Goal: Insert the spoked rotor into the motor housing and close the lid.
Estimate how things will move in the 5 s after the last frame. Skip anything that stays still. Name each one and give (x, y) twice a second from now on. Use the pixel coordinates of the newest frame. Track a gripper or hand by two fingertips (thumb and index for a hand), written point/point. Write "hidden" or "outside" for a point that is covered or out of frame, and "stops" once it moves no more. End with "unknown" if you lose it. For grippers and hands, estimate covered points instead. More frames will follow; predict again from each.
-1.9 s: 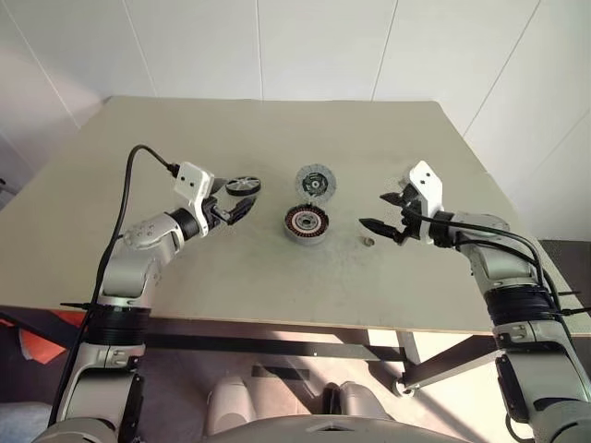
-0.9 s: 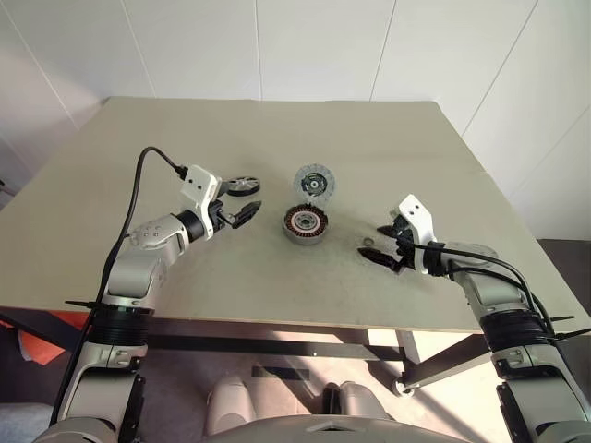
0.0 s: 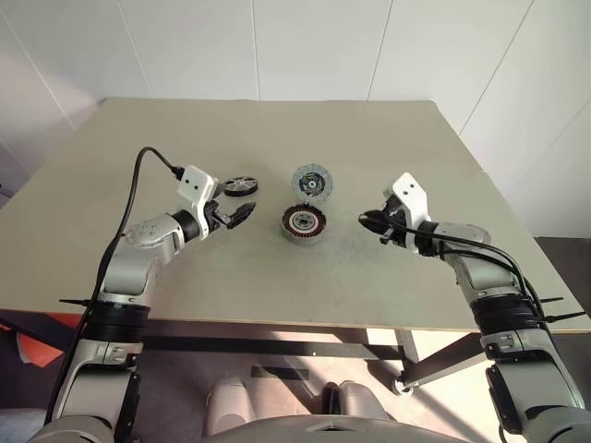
small metal ring: (363, 219) (301, 219) (304, 221) stops
left gripper: (256, 202)/(226, 185) (249, 210)/(222, 194) (249, 211)/(222, 194) (249, 211)/(222, 195) (249, 212)/(222, 196) (250, 213)/(222, 196) (250, 213)/(223, 196) (250, 213)/(223, 197) (251, 214)/(224, 197) (252, 216)/(224, 198) (249, 207)/(221, 202)
right gripper: (358, 220)/(365, 213) (296, 219)/(303, 213) (300, 220)/(307, 214) (305, 223)/(312, 216) (302, 223)/(309, 217) (300, 227)/(310, 213) (301, 222)/(308, 213) (302, 219)/(306, 215) (303, 209)/(307, 206) (306, 211)/(309, 208) (312, 201)/(315, 198)

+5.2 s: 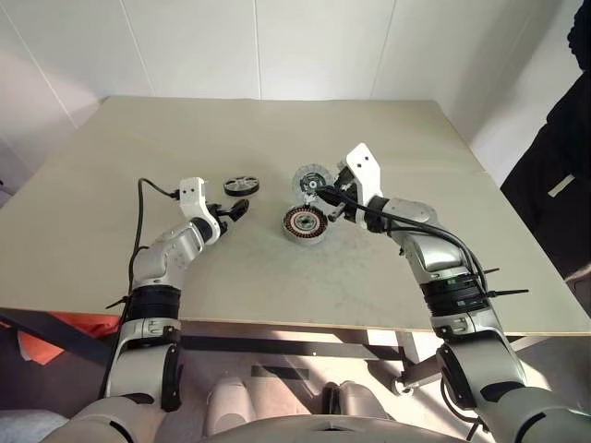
spoked rotor: (242, 186) (243, 186) (244, 185) (245, 185) (250, 188) (307, 197) (318, 216) (324, 212) (320, 214) (315, 214) (315, 214)
left gripper: (248, 200)/(219, 205) (252, 181)/(235, 186) (240, 177)/(237, 184) (236, 182)/(238, 187) (240, 182)/(242, 188) (297, 192)/(295, 197) (309, 211)/(307, 217) (316, 208)/(313, 213) (312, 209)/(310, 214) (305, 209)/(302, 214) (291, 207)/(289, 213)
right gripper: (315, 191)/(318, 188) (323, 190)/(326, 187) (329, 186)/(332, 184) (341, 181)/(344, 179) (366, 171)/(370, 169) (379, 177)/(382, 175) (384, 184)/(388, 181) (380, 186)/(383, 183) (378, 186)/(381, 183) (376, 185)/(379, 182) (361, 189)/(365, 186)
human hand: outside outside outside outside outside outside outside outside outside (542, 149)/(531, 151) (519, 159)/(508, 158)

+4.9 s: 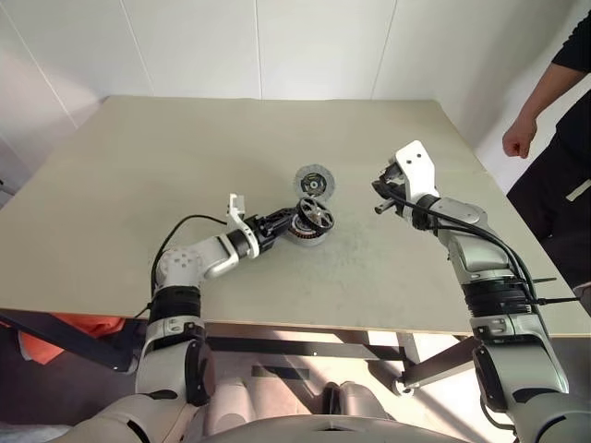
left gripper: (297, 209)/(295, 216) (266, 198)/(263, 203) (252, 199)/(249, 203) (252, 203)/(250, 206) (254, 206)/(253, 209) (256, 209)/(254, 213) (259, 210)/(257, 214) (261, 213)/(260, 217) (260, 217)/(258, 221) stops
right gripper: (371, 184)/(375, 181) (320, 208)/(323, 205) (299, 217)/(302, 213) (290, 215)/(293, 211) (294, 208)/(297, 205) (300, 200)/(304, 197) (353, 193)/(354, 190) (333, 205)/(335, 202) (312, 205)/(324, 193) (305, 206)/(317, 194) (307, 208)/(317, 198)
human hand: (524, 157)/(512, 155) (503, 165)/(494, 168) (500, 167)/(491, 171) (500, 170)/(492, 174) stops

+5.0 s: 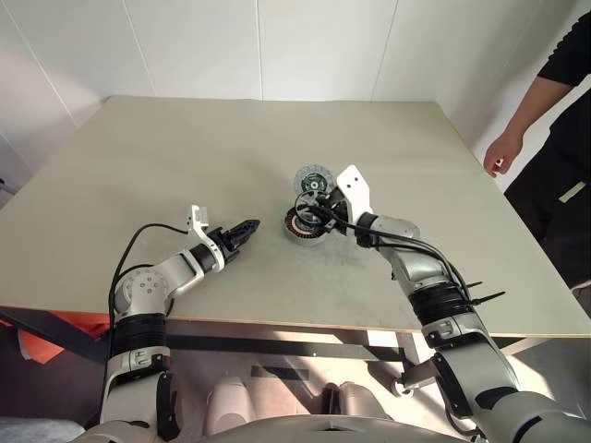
spoked rotor: (314, 209) (314, 209) (311, 211) (307, 216) (307, 216) (305, 220) stops
right gripper: (307, 208)/(317, 198) (310, 207)/(318, 199) (309, 210)/(316, 202) (303, 216)/(310, 208) (302, 214)/(309, 206) (295, 202)/(309, 190) (326, 201)/(338, 193) (328, 209)/(332, 192) (325, 231)/(320, 205) (324, 244)/(315, 210) (326, 247)/(316, 216)
human hand: (502, 173)/(495, 176) (501, 172)/(493, 175) (471, 132)/(459, 130) (423, 126)/(405, 114) (423, 126)/(405, 118) (422, 126)/(404, 118) (421, 126)/(404, 118) (423, 126)/(406, 118) (423, 126)/(404, 118) (420, 126)/(403, 118) (416, 126)/(399, 118)

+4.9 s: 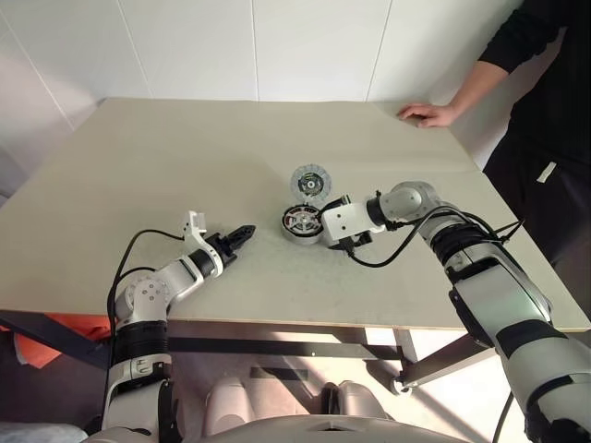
spoked rotor: (302, 221) (299, 220) (294, 220) (292, 220) (294, 220) (296, 219) (302, 221) (307, 223) (297, 225) (286, 226) (285, 226)
round motor housing: (303, 224) (299, 223) (294, 223) (292, 223) (294, 223) (296, 221) (301, 225) (306, 228) (296, 229) (286, 230) (285, 230)
round gray lid: (310, 184) (307, 183) (300, 183) (301, 183) (306, 183) (320, 185) hidden hidden hidden (327, 212) (329, 211)
right gripper: (327, 247)/(316, 215) (324, 246)/(316, 218) (318, 245)/(310, 216) (319, 239)/(312, 220) (320, 237)/(314, 222) (320, 234)/(315, 222) (315, 237)/(311, 222) (309, 239)/(307, 220) (290, 232)/(289, 214) (270, 225)/(272, 208) (265, 211)/(269, 195)
human hand: (417, 126)/(400, 118) (412, 126)/(394, 118) (404, 124)/(386, 117) (403, 124)/(385, 117) (404, 123)/(387, 117) (402, 122)/(384, 115) (404, 122)/(387, 116) (406, 123)/(389, 116) (407, 124)/(389, 117) stops

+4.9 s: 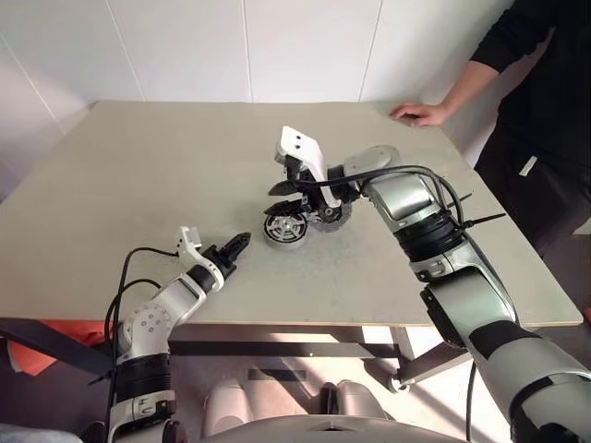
round gray lid: (329, 211) (329, 211) (329, 211) (333, 213) (325, 217) (305, 226) (295, 232) (295, 233) (295, 233) (294, 233) (290, 222)
left gripper: (250, 233)/(249, 236) (251, 232)/(250, 235) (247, 234)/(246, 237) (252, 220)/(250, 225) (249, 215)/(248, 219) (241, 214)/(239, 219) (237, 215)/(235, 219) (242, 217)/(240, 221) (247, 219)/(245, 223) (249, 220)/(247, 223) (250, 222)/(249, 226)
right gripper: (263, 212)/(268, 194) (273, 206)/(276, 201) (270, 227)/(273, 222) (350, 210)/(351, 203) (356, 214)/(356, 206) (304, 219)/(306, 213) (274, 222)/(280, 216) (276, 230)/(287, 215) (277, 239)/(293, 214) (277, 240)/(293, 215) (272, 224)/(288, 203)

